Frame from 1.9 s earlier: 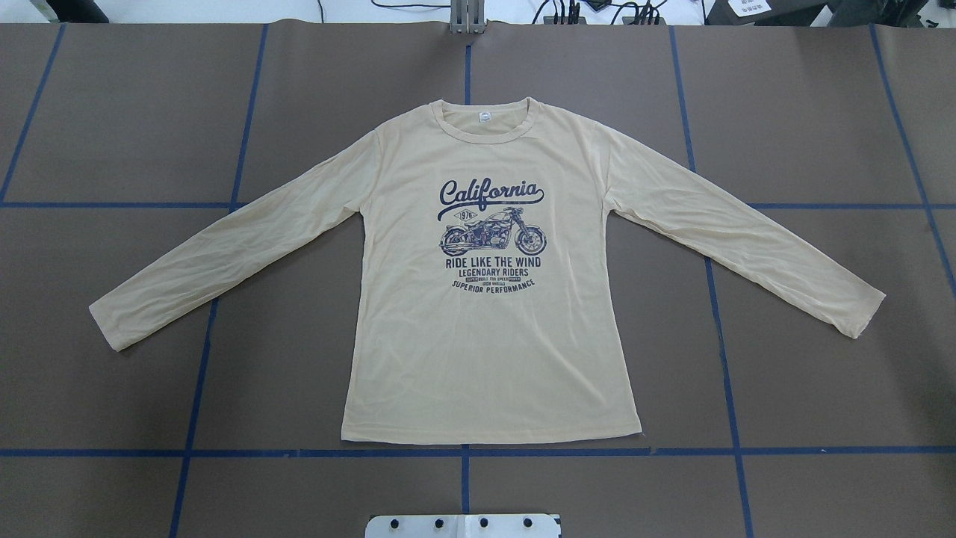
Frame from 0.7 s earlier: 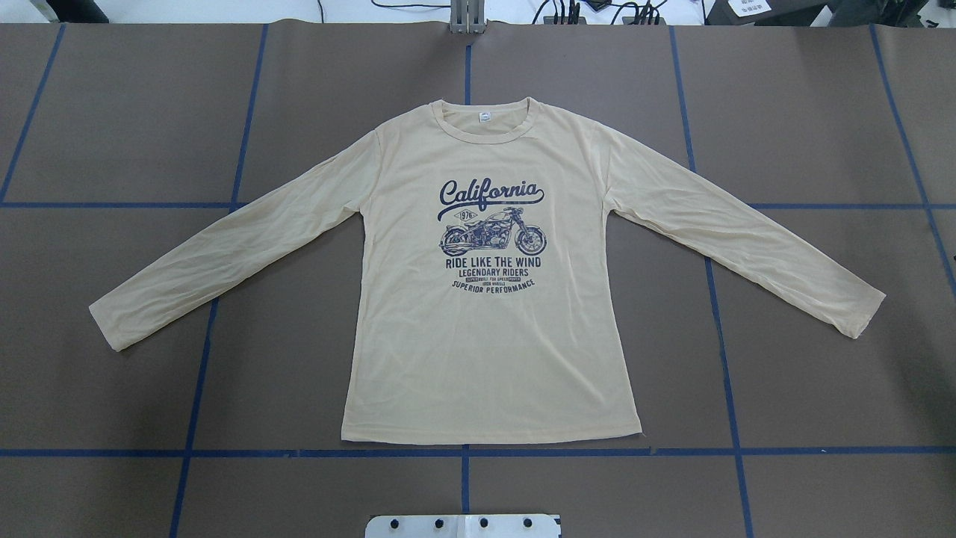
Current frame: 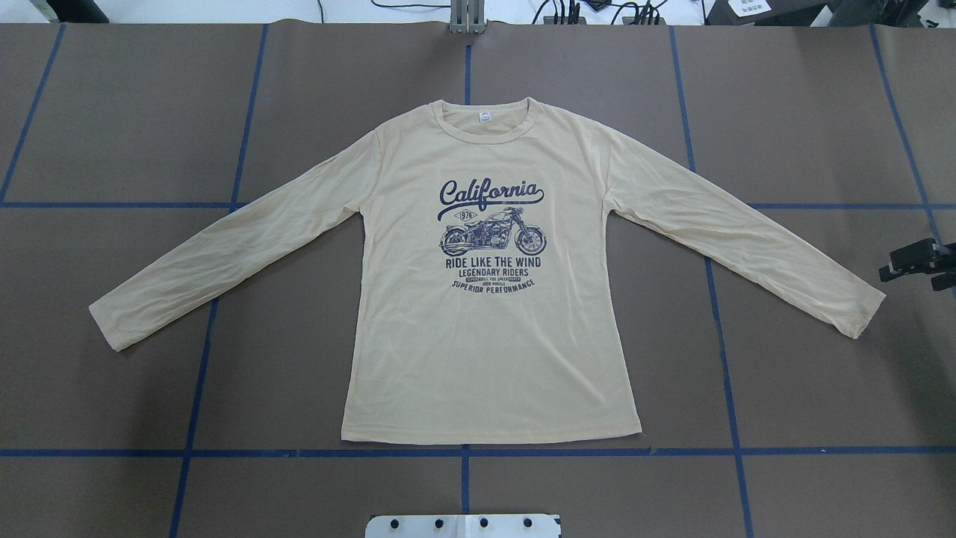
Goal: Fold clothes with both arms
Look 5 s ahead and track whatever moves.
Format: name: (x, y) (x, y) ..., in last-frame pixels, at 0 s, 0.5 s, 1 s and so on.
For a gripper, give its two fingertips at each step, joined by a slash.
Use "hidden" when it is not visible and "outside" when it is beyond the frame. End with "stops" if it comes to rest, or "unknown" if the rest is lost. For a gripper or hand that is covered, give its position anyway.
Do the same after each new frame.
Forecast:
cream long-sleeve shirt: (484, 266) (484, 266) (484, 266) (484, 266) (484, 266) (484, 266) (474, 263) (465, 263) (459, 264) (453, 265) (450, 266)
robot's right gripper: (884, 276)/(933, 284) (865, 288)/(914, 299) (862, 295)/(907, 305) (867, 298)/(892, 304) (876, 299)/(878, 300) (848, 275)/(848, 275) (768, 207)/(768, 207) (660, 142)/(660, 142) (570, 88)/(571, 88) (480, 66)/(480, 66) (411, 113)/(411, 113)

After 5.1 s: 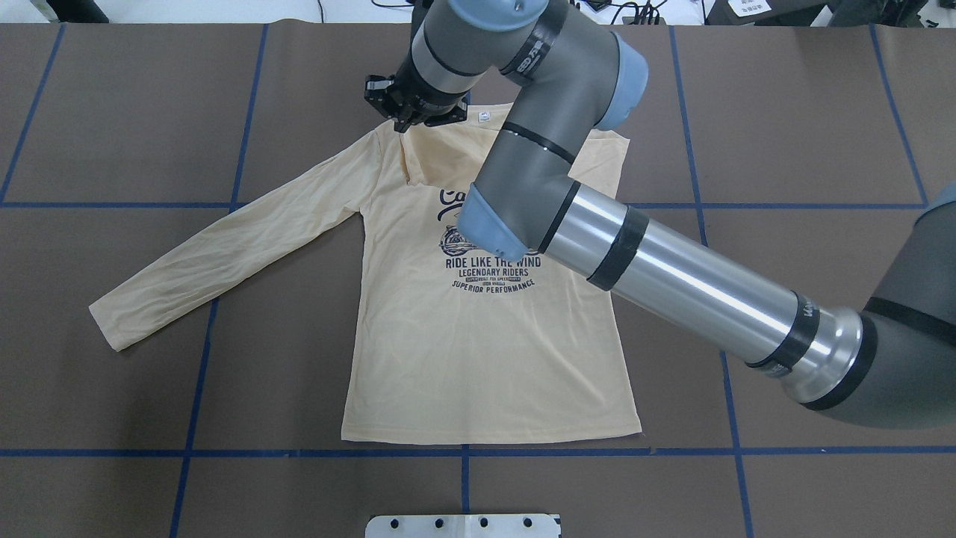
robot's left gripper: outside outside outside outside outside outside/(28, 243) (41, 282)/(81, 288) (67, 303)/(97, 305) (77, 300)/(105, 302) stops
robot's right gripper: (400, 125)/(400, 125) (371, 157)/(371, 157) (358, 157)/(358, 157) (336, 164)/(356, 166) (317, 151)/(378, 161) (404, 163)/(461, 179) (506, 185)/(560, 205) (534, 189)/(587, 210) (540, 194)/(593, 214) stops

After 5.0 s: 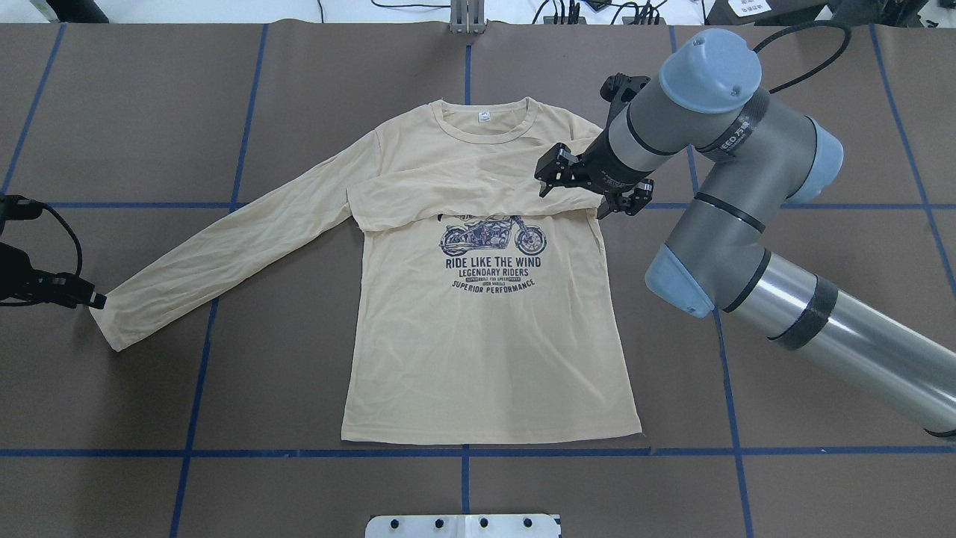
cream long-sleeve shirt: (450, 269) (450, 269) (450, 269) (450, 269) (450, 269) (450, 269) (452, 269) (463, 268) (471, 266) (483, 268) (487, 271)
robot's left gripper: (77, 302)/(103, 303) (80, 303)/(106, 304) (86, 305)/(109, 306) (86, 306)/(109, 307) (87, 307)/(109, 308) (94, 308)/(104, 308) (107, 303)/(107, 303) (199, 245)/(199, 245) (342, 179)/(343, 179) (453, 144)/(454, 144) (533, 133)/(533, 133)
robot's right gripper: (543, 194)/(595, 214) (543, 194)/(595, 214) (543, 195)/(596, 215) (543, 195)/(595, 215) (542, 195)/(594, 215) (543, 194)/(595, 215) (545, 193)/(597, 214) (581, 187)/(632, 208) (622, 179)/(672, 201) (651, 163)/(700, 188) (658, 160)/(708, 185)

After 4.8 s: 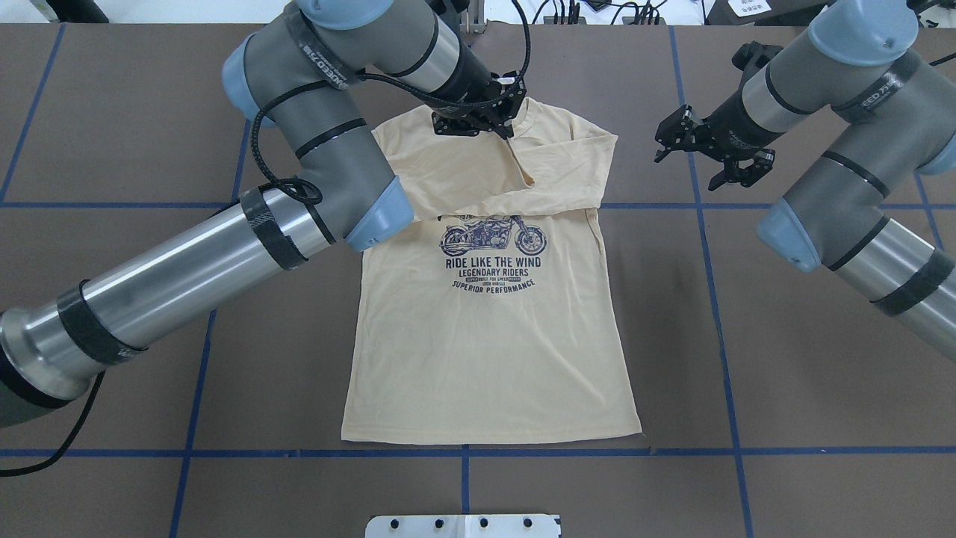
robot's left gripper: (511, 133)/(511, 133) (557, 150)/(557, 150) (578, 162)/(578, 162) (596, 163)/(597, 163) (589, 163)/(620, 153) (532, 180)/(581, 164) (427, 208)/(472, 194) (354, 209)/(401, 202) (326, 222)/(374, 216) stops
robot's right gripper: (657, 160)/(707, 185) (658, 160)/(708, 185) (668, 161)/(717, 185) (701, 156)/(752, 178) (707, 157)/(757, 179) (669, 176)/(717, 204) (609, 241)/(652, 280) (603, 335)/(648, 374) (617, 371)/(660, 412) (623, 411)/(657, 443) (620, 421)/(652, 450)

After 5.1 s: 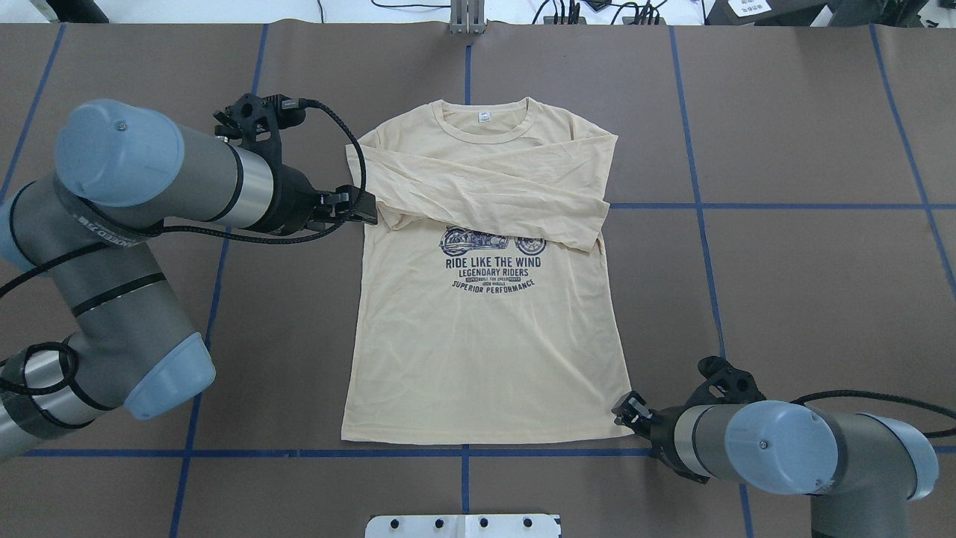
robot's left gripper: (327, 224)/(375, 218) (328, 224)/(376, 217) (328, 223)/(376, 217) (328, 223)/(376, 217) (328, 223)/(376, 217) (327, 223)/(375, 217) (323, 239)/(369, 227) (318, 299)/(371, 279) (328, 375)/(382, 356) (326, 403)/(381, 384) (321, 417)/(374, 398)
robot's right gripper: (620, 419)/(651, 449) (620, 412)/(652, 442) (620, 412)/(652, 441) (619, 413)/(649, 442) (622, 416)/(646, 438) (632, 426)/(633, 427) stops

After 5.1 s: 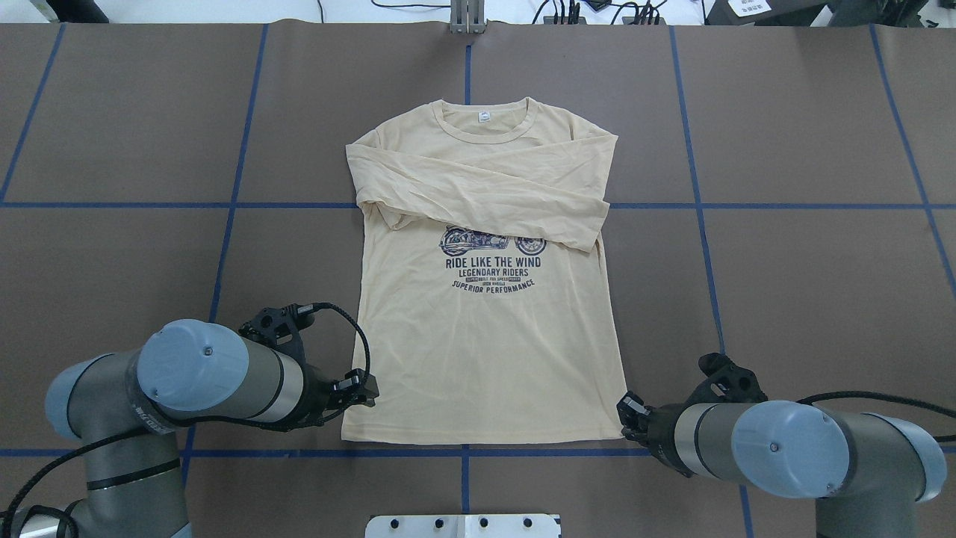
cream long-sleeve shirt: (487, 272) (487, 272) (487, 272) (487, 272) (487, 272) (487, 272) (486, 274) (485, 278) (484, 296) (485, 310) (482, 273)
robot's left gripper: (321, 418)/(372, 399) (326, 422)/(359, 410) (329, 429)/(357, 419) (330, 435)/(358, 425) (332, 437)/(357, 428) (335, 440)/(356, 433) (338, 440)/(352, 436) (345, 446)/(346, 446) (343, 465)/(344, 465) (345, 473)/(346, 472) (334, 389)/(335, 389)
robot's right gripper: (627, 430)/(628, 431) (625, 430)/(626, 431) (625, 429)/(626, 430) (625, 429)/(626, 430) (625, 429)/(626, 430) (626, 429)/(627, 430) (626, 429)/(627, 430) (625, 430)/(625, 431) (637, 438)/(638, 439) (653, 450)/(654, 451) (654, 371)/(655, 372)

